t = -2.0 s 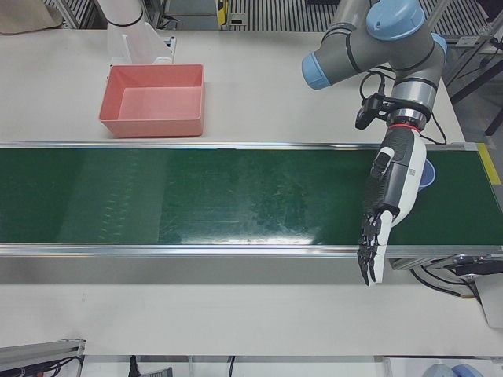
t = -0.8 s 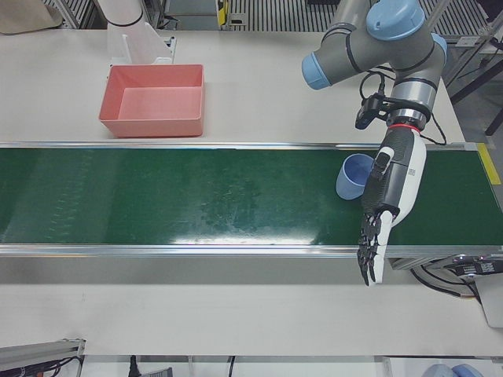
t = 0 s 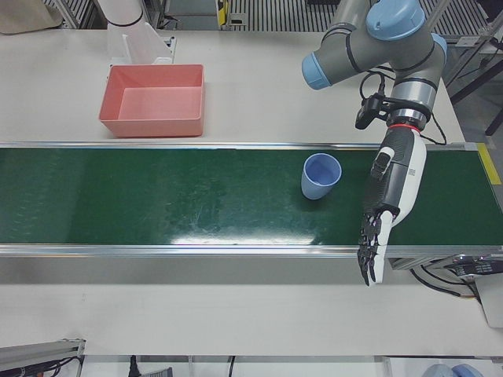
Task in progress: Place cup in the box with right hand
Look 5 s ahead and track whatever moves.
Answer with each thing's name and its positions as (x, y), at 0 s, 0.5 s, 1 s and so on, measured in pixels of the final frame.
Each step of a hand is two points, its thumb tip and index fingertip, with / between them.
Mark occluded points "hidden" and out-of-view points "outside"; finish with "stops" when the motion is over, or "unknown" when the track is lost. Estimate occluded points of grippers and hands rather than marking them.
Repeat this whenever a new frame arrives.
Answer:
blue plastic cup: (321, 176) (298, 175) (272, 175) (247, 175) (224, 175) (200, 175) (177, 174) (152, 174) (129, 174) (105, 174) (82, 174)

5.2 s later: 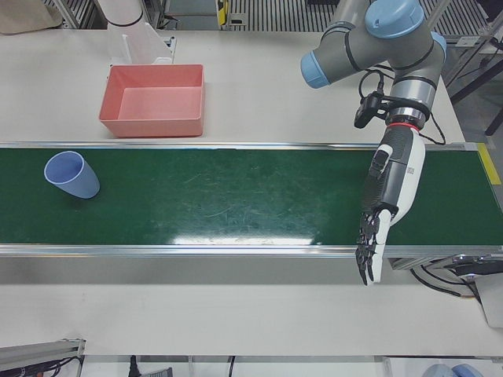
blue plastic cup: (72, 174) (48, 174) (27, 174) (7, 174) hidden hidden hidden hidden hidden hidden hidden

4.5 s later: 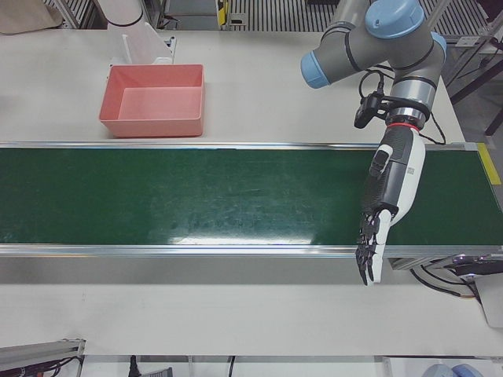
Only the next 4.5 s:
blue plastic cup: hidden hidden hidden hidden hidden (85, 57) (101, 77) (117, 97) (128, 98) (132, 93)
left robot hand: outside outside outside outside outside (94, 35)/(106, 61) (99, 39)/(109, 61) (103, 43)/(111, 61) outside outside

